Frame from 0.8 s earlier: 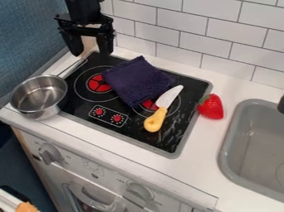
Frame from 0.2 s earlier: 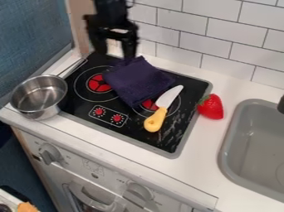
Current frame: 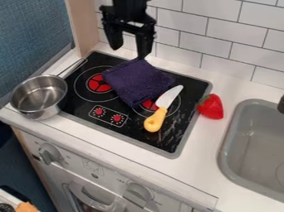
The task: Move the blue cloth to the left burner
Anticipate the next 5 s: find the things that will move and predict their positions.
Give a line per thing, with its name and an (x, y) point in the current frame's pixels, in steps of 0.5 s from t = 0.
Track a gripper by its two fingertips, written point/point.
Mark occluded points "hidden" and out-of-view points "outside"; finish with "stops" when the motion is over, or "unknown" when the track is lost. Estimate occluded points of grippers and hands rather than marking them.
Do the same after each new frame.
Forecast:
dark blue cloth: (138, 81) (138, 81) (138, 81) (138, 81) (133, 80) (121, 76) (111, 73) (104, 70) (98, 68) (93, 66) (93, 66)
black robot gripper: (116, 49)/(142, 58) (128, 49)/(141, 57) (134, 58)/(144, 63) (134, 64)/(150, 74) (129, 67)/(149, 78) (116, 64)/(136, 75) (106, 59)/(126, 70) (99, 52)/(120, 62) (92, 45)/(115, 54) (90, 40)/(114, 48) (107, 47)/(132, 55)

